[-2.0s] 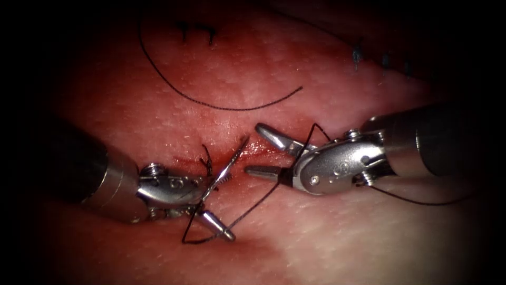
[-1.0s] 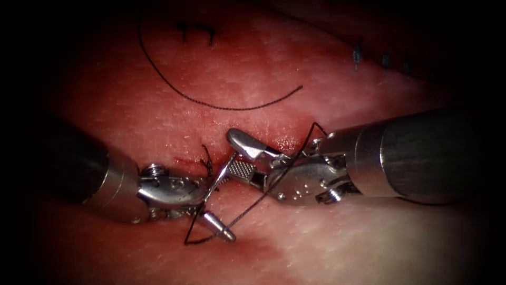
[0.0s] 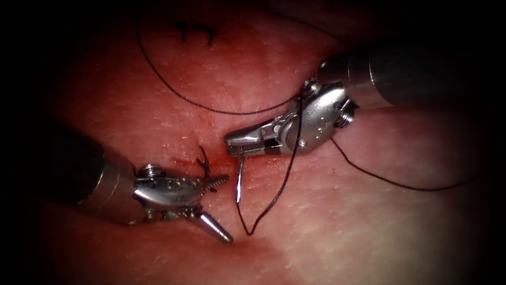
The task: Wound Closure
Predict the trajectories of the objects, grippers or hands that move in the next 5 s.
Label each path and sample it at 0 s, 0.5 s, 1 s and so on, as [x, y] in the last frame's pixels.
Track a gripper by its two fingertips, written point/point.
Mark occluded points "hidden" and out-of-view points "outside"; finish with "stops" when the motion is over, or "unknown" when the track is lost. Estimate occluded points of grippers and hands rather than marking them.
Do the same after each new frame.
curved suture needle: [240, 169] [253, 164] [266, 159] [245, 163] [236, 160] [230, 159] [233, 165] [236, 174] [237, 175] [236, 175] [232, 173]
black suture thread: [304, 117] [306, 112] [308, 108] [300, 116] [294, 115] [289, 114] [291, 119] [293, 125] stops
left gripper: [229, 177]/[232, 241] [224, 178]/[227, 242] [220, 179]/[222, 243] stops
right gripper: [225, 139]/[228, 150] [238, 139]/[240, 152] [251, 140]/[251, 153] [232, 139]/[232, 154] [224, 136]/[223, 151] [217, 134]/[216, 150] [220, 140]/[218, 154] [222, 146]/[222, 160] stops

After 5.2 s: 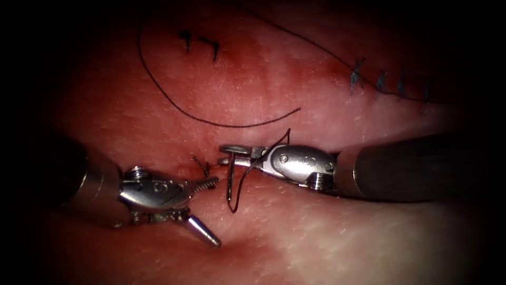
curved suture needle: [231, 172] [239, 171] [244, 168] [244, 162] [245, 159] [245, 160] [245, 163] [244, 166] [243, 172] stops
left gripper: [217, 180]/[220, 245] [215, 180]/[217, 245] [213, 178]/[215, 245] [213, 160]/[216, 231] [216, 149]/[223, 219] [225, 155]/[232, 222] [232, 163]/[239, 230] [235, 164]/[240, 232] [233, 166]/[237, 233] [230, 167]/[235, 235] [228, 167]/[234, 235]
right gripper: [220, 147]/[217, 161] [262, 145]/[261, 176] [284, 146]/[281, 189] [288, 149]/[282, 194] [280, 145]/[271, 189] [268, 135]/[259, 175] [253, 126]/[248, 165] [238, 127]/[234, 163] [234, 140]/[232, 163] [231, 151]/[231, 163] [232, 152]/[232, 164]

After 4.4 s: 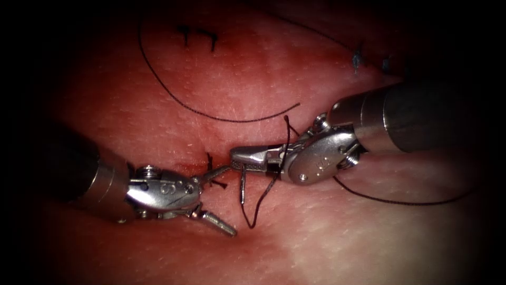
curved suture needle: [243, 176] [244, 175] [245, 173] [242, 171] [231, 184] [229, 182] [235, 174] [236, 176] [229, 176] [240, 171] [243, 170]
black suture thread: [293, 123] [295, 123] [297, 122] [296, 122] [286, 133] [287, 133] [291, 130] [291, 131] [288, 132] [294, 130] [294, 127]
left gripper: [231, 167]/[236, 234] [229, 167]/[234, 235] [226, 167]/[233, 236] [224, 167]/[231, 237] [224, 169]/[229, 237] [223, 169]/[229, 237] [222, 169]/[228, 237] [220, 168]/[226, 236] [219, 168]/[225, 236] [221, 169]/[228, 238] [232, 172]/[237, 238]
right gripper: [231, 151]/[231, 163] [232, 152]/[232, 164] [234, 151]/[232, 164] [232, 147]/[230, 166] [223, 155]/[223, 172] [221, 151]/[221, 166] [224, 146]/[222, 158] [223, 148]/[222, 160] [220, 150]/[220, 162] [256, 147]/[262, 178] [270, 146]/[270, 187]

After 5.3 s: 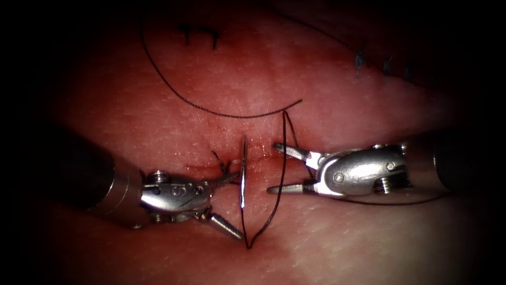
right gripper: [274, 146]/[267, 190] [260, 147]/[255, 178] [246, 149]/[244, 166] [237, 137]/[238, 168] [226, 146]/[228, 164] [231, 132]/[231, 166] [208, 154]/[213, 185] [223, 153]/[225, 170] [241, 130]/[239, 157] [246, 120]/[239, 157] [239, 130]/[230, 165]

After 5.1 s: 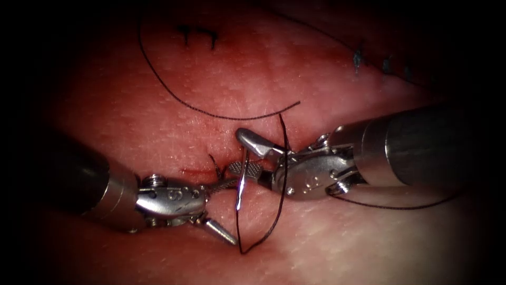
curved suture needle: [244, 172] [238, 164] [239, 147] [240, 133] [242, 130] [246, 125] [247, 123] [248, 122] [247, 122] [245, 123] [242, 127]
black suture thread: [290, 127] [293, 120] [291, 108] [291, 98] [294, 95] [297, 94] [297, 94] [297, 93] [296, 91] [295, 88] [292, 88]
left gripper: [236, 181]/[237, 244] [235, 182]/[236, 245] [233, 182]/[235, 246] [226, 183]/[228, 249] [228, 186]/[231, 251] [245, 189]/[251, 252] [250, 190]/[253, 252] [251, 191]/[251, 252] [250, 192]/[248, 253] [247, 194]/[244, 254] [244, 198]/[241, 257]
right gripper: [237, 132]/[229, 166] [231, 141]/[229, 154] [227, 124]/[226, 137] [228, 108]/[226, 122] [231, 105]/[228, 118] [235, 102]/[232, 115] [237, 99]/[234, 112] [238, 97]/[235, 109] [237, 95]/[235, 107] [233, 97]/[232, 107] [229, 104]/[228, 112]

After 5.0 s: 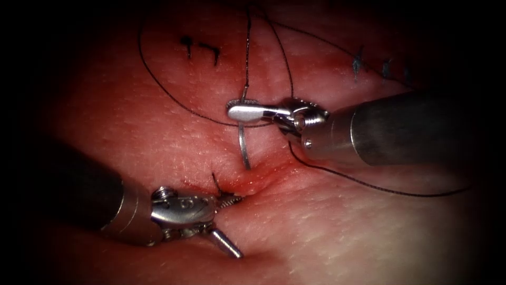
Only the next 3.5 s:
curved suture needle: [242, 127] [246, 136] [251, 145] [258, 156] [268, 165] [250, 128] [250, 122] [250, 120]
black suture thread: [292, 88] [296, 96] [300, 104] [308, 117] [326, 134] [316, 99] [319, 95] [319, 93]
left gripper: [244, 198]/[241, 257] [240, 199]/[240, 258] [237, 201]/[239, 258] [235, 200]/[238, 257] [229, 193]/[228, 255] [193, 171]/[194, 246] [179, 117]/[182, 197] [179, 108]/[184, 183]
right gripper: [229, 104]/[228, 112] [233, 125]/[232, 132] [238, 146]/[236, 151] [243, 163]/[241, 171] [264, 154]/[262, 179] [320, 120]/[312, 158] [309, 136]/[303, 187] [309, 112]/[304, 163]

